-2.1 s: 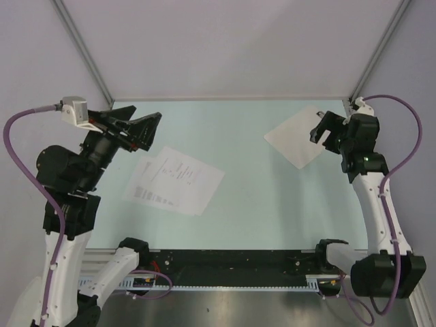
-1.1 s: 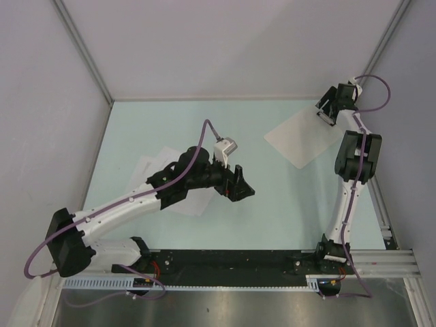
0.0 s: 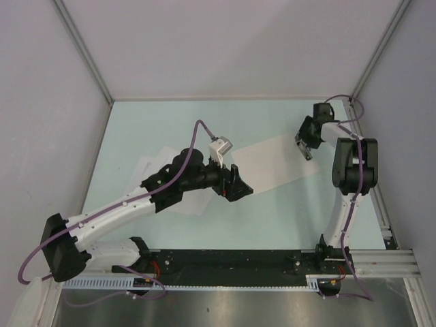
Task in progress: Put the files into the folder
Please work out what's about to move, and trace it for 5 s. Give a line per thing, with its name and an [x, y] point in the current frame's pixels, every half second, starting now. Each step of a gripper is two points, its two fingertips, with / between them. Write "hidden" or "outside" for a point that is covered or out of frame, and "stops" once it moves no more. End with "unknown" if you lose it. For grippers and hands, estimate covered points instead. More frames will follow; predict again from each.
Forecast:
beige clipboard folder: [275, 163] [258, 176] [258, 175] [266, 168] stops
white sheet with sparse text: [182, 181] [182, 181] [182, 181] [182, 181] [182, 181] [182, 181] [182, 180] [180, 181] [179, 182] [201, 174] [246, 165]
robot's left gripper: [238, 178]/[253, 190] [229, 178]/[248, 185] [210, 172]/[229, 172] [197, 170]/[216, 168] [177, 169]/[197, 162] [175, 174]/[190, 160] [172, 185]/[185, 168] [171, 186]/[182, 169] [171, 187]/[182, 170] [171, 180]/[186, 166] [228, 152]/[244, 150]
robot's right gripper: [297, 140]/[307, 145] [281, 163]/[299, 164] [279, 169]/[293, 168] [297, 171]/[299, 171] [272, 167]/[292, 166] [209, 173]/[224, 176] [205, 173]/[222, 176] [193, 175]/[209, 179] [196, 179]/[208, 185] [208, 175]/[208, 175] [282, 164]/[282, 164]

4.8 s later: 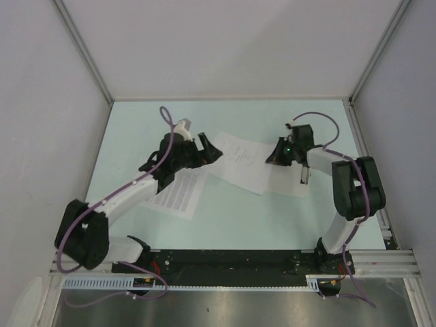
beige clipboard folder: [269, 169] [269, 169] [269, 169] [269, 169] [258, 171] stops
white sheet with sparse text: [240, 163] [257, 168] [261, 170] [258, 170] [250, 172] stops
robot's left gripper: [204, 157]/[221, 153] [245, 152]/[260, 150] [252, 157]/[266, 154] [244, 161]/[259, 156] [236, 165]/[252, 160] [237, 162]/[253, 158] [240, 164]/[255, 161] [230, 162]/[247, 162] [224, 162]/[242, 162] [224, 166]/[242, 164] [228, 164]/[245, 160]
robot's right gripper: [266, 162]/[266, 162] [289, 168]/[289, 168] [290, 161]/[307, 164] [299, 155]/[315, 160] [282, 157]/[298, 160] [288, 160]/[306, 164] [288, 173]/[299, 175] [289, 173]/[297, 174] stops

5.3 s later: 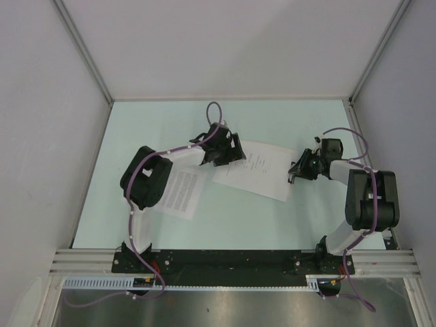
beige clipboard folder: [257, 169] [257, 167] [257, 165] [256, 169] [256, 172] [256, 175] [257, 177] [256, 179] [253, 180] stops
white sheet with sparse text: [253, 171] [254, 169] [254, 166] [254, 170] [254, 173] [254, 175] [255, 177] [254, 179] [252, 180] stops
robot's left gripper: [228, 163]/[245, 158] [229, 163]/[246, 159] [239, 174]/[254, 174] [251, 204]/[265, 209] [261, 206]/[275, 208] [263, 206]/[277, 206] [255, 194]/[268, 210] [259, 187]/[263, 209] [270, 187]/[272, 209] stops

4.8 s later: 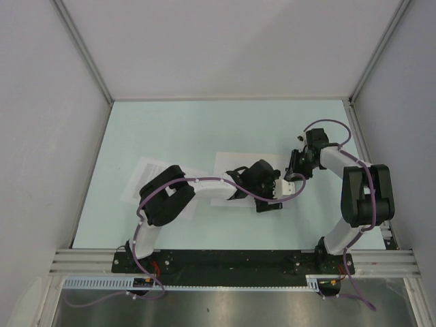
beige clipboard folder: [253, 180] [252, 177] [251, 176] [251, 176] [252, 179] [253, 178] [252, 177] [253, 175] [253, 173] [252, 169] [250, 170]
robot's left gripper: [271, 187]/[273, 208] [271, 183]/[272, 205] [272, 180]/[272, 202] [272, 180]/[272, 202] [264, 183]/[265, 205] [252, 181]/[253, 203] [251, 180]/[252, 202] [252, 178]/[253, 200] [251, 175]/[252, 197] [248, 171]/[249, 194] [254, 174]/[253, 197]

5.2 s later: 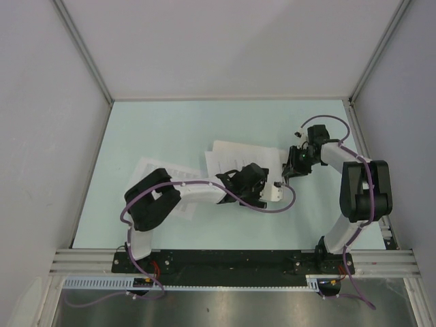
robot's left gripper: [254, 175]/[253, 197] [249, 182]/[253, 205] [193, 150]/[212, 154] [195, 163]/[205, 159] [204, 162]/[212, 159] [209, 159]/[214, 157] [211, 158]/[216, 157] [212, 160]/[218, 158] [215, 159]/[222, 157] [214, 163]/[223, 159] [219, 159]/[222, 158]

